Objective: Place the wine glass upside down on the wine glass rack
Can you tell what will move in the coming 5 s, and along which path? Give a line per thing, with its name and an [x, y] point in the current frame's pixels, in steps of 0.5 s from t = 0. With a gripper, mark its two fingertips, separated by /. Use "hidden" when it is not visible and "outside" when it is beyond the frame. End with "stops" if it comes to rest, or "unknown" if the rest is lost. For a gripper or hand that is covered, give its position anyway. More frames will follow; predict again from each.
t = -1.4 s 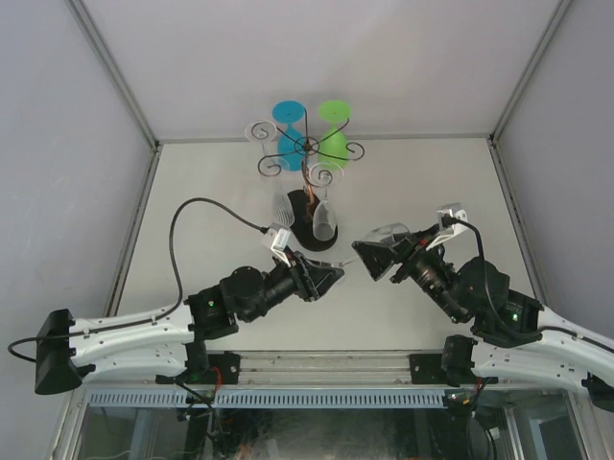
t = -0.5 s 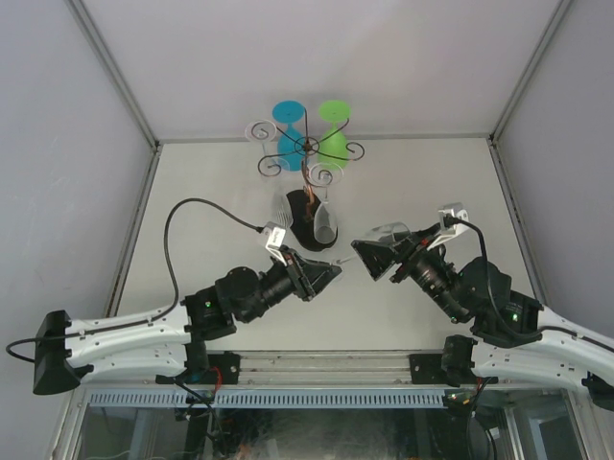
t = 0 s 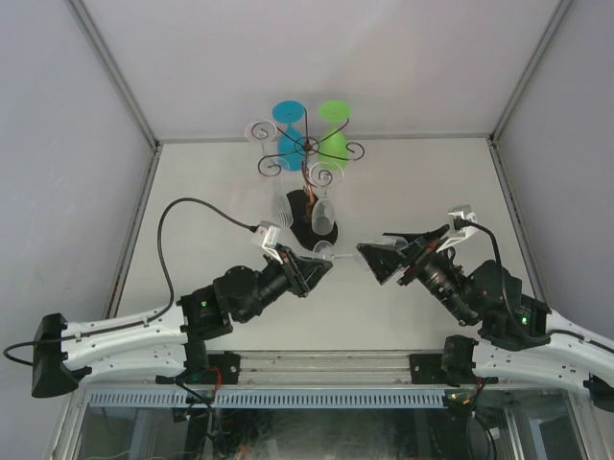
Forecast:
clear wine glass: [369, 254] [364, 257] [359, 260] [356, 271] [343, 281] [324, 281] [315, 283] [320, 292] [324, 296] [323, 294] [326, 287]
robot's left gripper: [327, 261]/[329, 262] [323, 262]/[324, 262] [318, 261]/[319, 262] [310, 264]/[311, 265] [294, 267]/[294, 268] [271, 258]/[271, 259] [269, 253]/[269, 254] [279, 256]/[279, 257] [284, 258]/[285, 259] [284, 259]/[284, 260] [273, 242]/[282, 258]
robot's right gripper: [357, 245]/[380, 236] [361, 247]/[384, 238] [364, 249]/[387, 241] [372, 249]/[395, 242] [370, 253]/[405, 235] [348, 262]/[370, 243] [321, 275]/[330, 261] [306, 280]/[313, 268] [303, 282]/[307, 274] [301, 280]/[302, 279] [307, 272]/[307, 270]

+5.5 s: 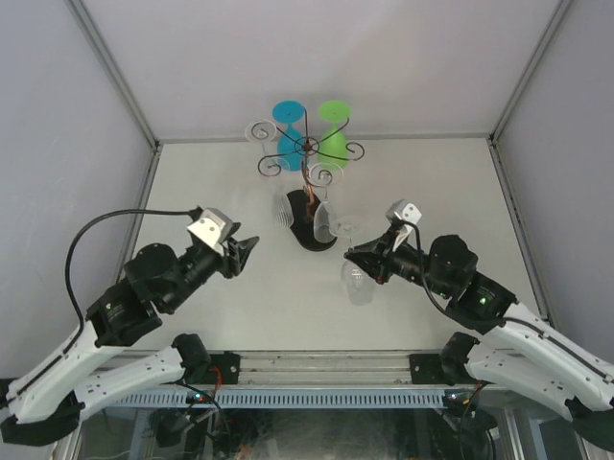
clear wine glass: [355, 271] [376, 236] [387, 195] [377, 163] [365, 159] [358, 161] [352, 163] [348, 165] [345, 168] [345, 174] [347, 183]
robot's left gripper: [242, 225]/[258, 237] [218, 237]/[234, 244] [213, 252]/[229, 258] [214, 257]/[229, 262] [210, 260]/[225, 264] stops
robot's right gripper: [347, 250]/[348, 249] [374, 218]/[376, 217] [385, 178]/[386, 178] [376, 149]/[377, 148] [361, 149]/[362, 148] [350, 153]/[351, 152] [345, 153]/[345, 152] [341, 155]/[342, 154] [340, 158]/[340, 157] [340, 163]/[341, 162] [340, 170]/[341, 168]

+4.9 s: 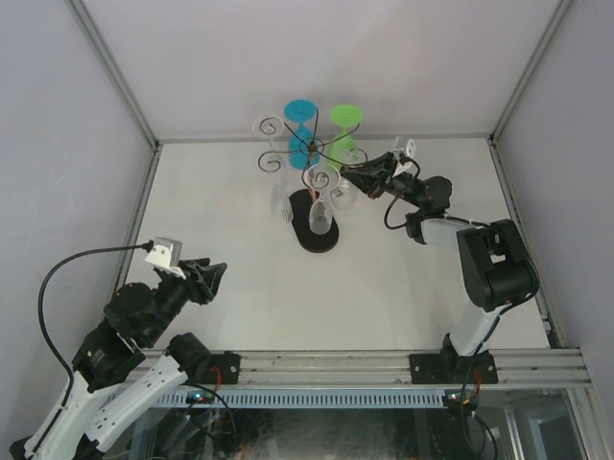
clear wine glass: [346, 183] [349, 183] [354, 179] [355, 178] stops
robot's left gripper: [210, 259]/[224, 263] [210, 259]/[224, 263] [210, 259]/[224, 263] [210, 259]/[224, 263] [210, 259]/[224, 263] [210, 259]/[224, 263] [210, 259]/[224, 263] [209, 259]/[223, 263] [203, 259]/[220, 263] [192, 255]/[221, 258] [168, 258]/[204, 254]
robot's right gripper: [340, 169]/[341, 167] [345, 171]/[346, 170] [353, 166]/[353, 165] [354, 166]/[354, 165] [358, 162]/[359, 161] [357, 162]/[358, 161] [356, 163]/[359, 160] [354, 167]/[365, 155] [368, 181]/[397, 159] [416, 215]/[452, 208] [433, 245]/[471, 240]

